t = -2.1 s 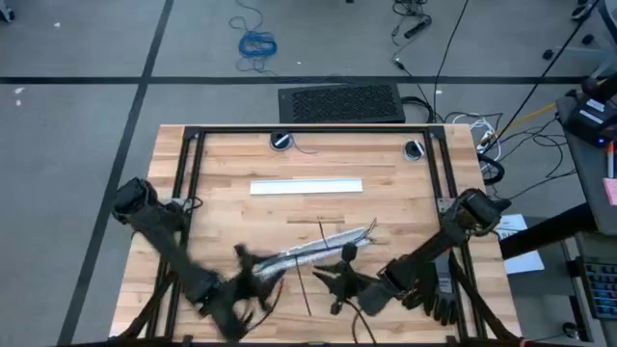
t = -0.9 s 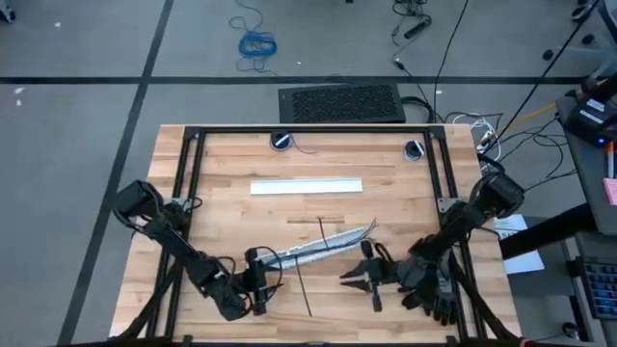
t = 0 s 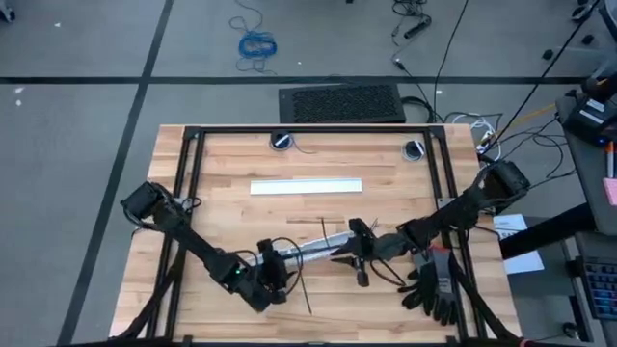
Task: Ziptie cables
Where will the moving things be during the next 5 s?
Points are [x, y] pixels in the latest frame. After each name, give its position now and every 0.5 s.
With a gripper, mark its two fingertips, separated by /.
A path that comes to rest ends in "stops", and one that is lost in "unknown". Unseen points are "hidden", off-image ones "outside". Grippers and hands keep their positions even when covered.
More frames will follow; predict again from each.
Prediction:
white slotted cable duct: [308, 253] [308, 253] [310, 253] [311, 253] [334, 268] [335, 271] [334, 268] [332, 268] stops
bundle of thin wires: [313, 251] [313, 251] [315, 251] [317, 252] [337, 267] [338, 269] [338, 267] stops
black zip tie: [304, 283] [304, 282] [304, 283] [305, 283] [321, 301] [318, 303] [319, 291] [319, 297] [320, 301] [315, 295] [312, 290]
black zip tie: [325, 234] [325, 235] [327, 242] [329, 249] [348, 267] [348, 273] [348, 270] stops
left gripper: [295, 271]/[295, 274] [296, 264]/[296, 268] [296, 263]/[296, 267] [297, 262]/[297, 266] [313, 273]/[311, 280] stops
right gripper: [330, 260]/[330, 254] [326, 252]/[326, 248] [320, 266]/[320, 261] [314, 280]/[314, 275] [314, 286]/[314, 281] [315, 294]/[317, 288] [314, 284]/[314, 280] [319, 284]/[320, 279] [317, 280]/[318, 275] [313, 280]/[314, 276] [311, 280]/[312, 276]

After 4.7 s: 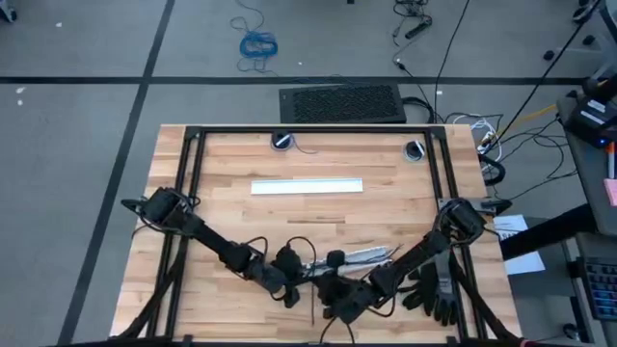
black zip tie: [313, 292] [311, 289] [309, 287] [310, 288] [313, 291] [312, 290] [310, 283] [311, 281] [311, 280] [310, 279] [310, 299]

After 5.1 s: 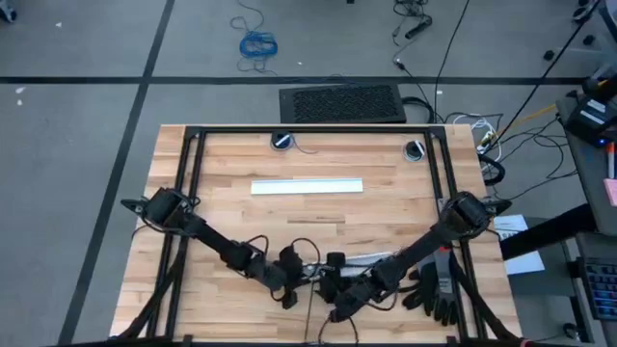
white slotted cable duct: [334, 268] [325, 290] [318, 301] [315, 298] [312, 296] [310, 295] [310, 295] [310, 296] [309, 296] [313, 293] [316, 291]
bundle of thin wires: [339, 267] [331, 289] [324, 302] [321, 300] [318, 298] [316, 297] [316, 298] [315, 298] [314, 299] [319, 296] [324, 294]
black zip tie: [310, 303] [283, 310] [268, 314] [268, 312] [265, 310] [264, 309] [263, 307] [262, 304] [260, 302] [263, 306] [266, 310]
black zip tie: [349, 269] [347, 279] [328, 306] [314, 320] [309, 321] [307, 319] [307, 320] [307, 321] [308, 322] [314, 317] [320, 312]
left gripper: [312, 275]/[311, 281] [297, 279]/[295, 290] [293, 277]/[289, 287] [287, 272]/[283, 284] [278, 267]/[272, 280] [274, 267]/[268, 279] [278, 266]/[271, 277] stops
right gripper: [314, 292]/[318, 274] [332, 300]/[334, 285] [339, 296]/[341, 282] [334, 290]/[336, 278] [327, 290]/[329, 278] [327, 290]/[328, 277] [324, 295]/[327, 283] [321, 300]/[326, 290] [318, 305]/[325, 297] [318, 298]/[324, 290] [317, 291]/[323, 283]

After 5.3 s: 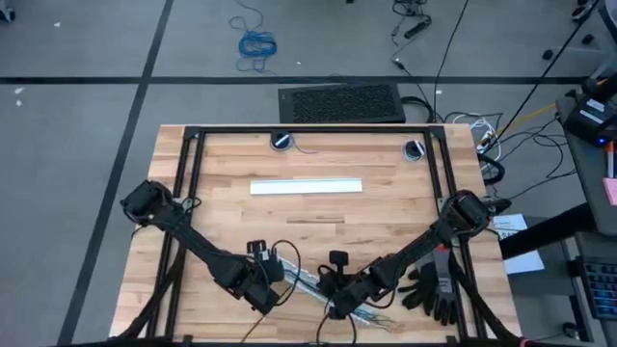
bundle of thin wires: [327, 292] [330, 293] [332, 291] [332, 290] [333, 288] [333, 287] [333, 283] [333, 283] [333, 283] [332, 281] [331, 279]
black zip tie: [268, 312] [268, 307] [276, 312] [277, 314] [279, 315] [284, 313] [290, 313] [296, 311] [298, 311] [294, 311] [291, 311]
left gripper: [281, 264]/[275, 276] [291, 272]/[287, 284] [291, 276]/[288, 288] [297, 276]/[294, 289] [303, 277]/[300, 290] [304, 276]/[301, 289] [306, 275]/[304, 288] [304, 275]/[302, 288] [304, 276]/[302, 288] [313, 278]/[311, 290] [322, 280]/[320, 291]
right gripper: [317, 287]/[322, 279] [317, 287]/[322, 280] [317, 287]/[321, 280] [318, 287]/[322, 280] [319, 287]/[322, 280] [320, 287]/[323, 279] [321, 286]/[324, 277] [321, 286]/[324, 277] [321, 286]/[324, 277] [332, 286]/[334, 276] [342, 286]/[343, 276]

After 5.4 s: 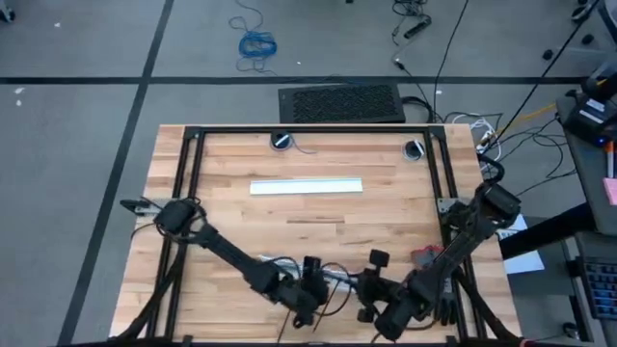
black zip tie: [288, 310] [292, 310] [295, 310] [299, 309] stops
black zip tie: [327, 304] [331, 298] [334, 292] [338, 287] [339, 290] [341, 284] stops
left gripper: [329, 281]/[327, 292] [334, 279]/[332, 289] [340, 277]/[338, 286] [345, 276]/[343, 283] stops
right gripper: [351, 286]/[351, 276] [347, 288]/[347, 279] [343, 290]/[344, 283] [340, 292]/[342, 286] [340, 295]/[343, 288] [342, 287]/[344, 281] [341, 284]/[343, 280] [341, 286]/[343, 281] [340, 283]/[342, 280] [341, 287]/[343, 282] [338, 291]/[340, 285]

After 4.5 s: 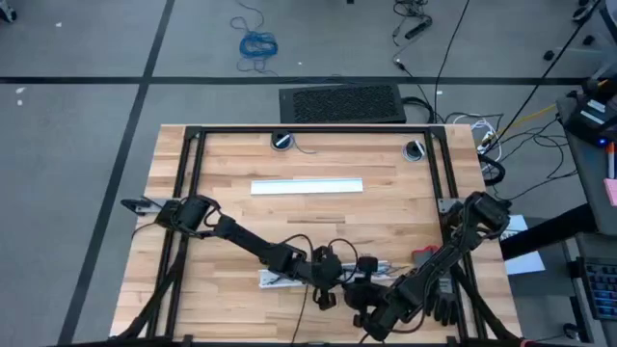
white slotted cable duct: [324, 275] [324, 275] [324, 273] [323, 271] [324, 270] [322, 270] [316, 269] [310, 268] [303, 247] [297, 240] [297, 240]
bundle of thin wires: [334, 274] [334, 273] [333, 271] [332, 269] [333, 269] [330, 269] [325, 268] [319, 268] [311, 244] [304, 236] [304, 236]
black zip tie: [304, 307] [304, 307] [304, 307] [303, 306] [306, 306] [304, 305] [298, 304] [292, 304] [296, 291] stops
black zip tie: [342, 284] [342, 283] [342, 281] [342, 281] [345, 287] [343, 295] [335, 300] [328, 306] [329, 281] [330, 276] [330, 273]
left gripper: [347, 274]/[345, 280] [347, 274]/[345, 280] [347, 272]/[345, 279] [346, 270]/[344, 276] [347, 270]/[345, 277] [341, 268]/[339, 277] [328, 265]/[327, 275] [316, 262]/[314, 274] [311, 241]/[313, 252] [300, 241]/[304, 252] [281, 255]/[291, 272]
right gripper: [341, 287]/[343, 282] [338, 291]/[340, 285] [340, 288]/[342, 282] [340, 287]/[342, 282] [346, 293]/[348, 288] [351, 295]/[353, 289] [350, 290]/[353, 283] [350, 284]/[353, 278] [344, 277]/[348, 269] [351, 275]/[355, 266] [332, 239]/[335, 230]

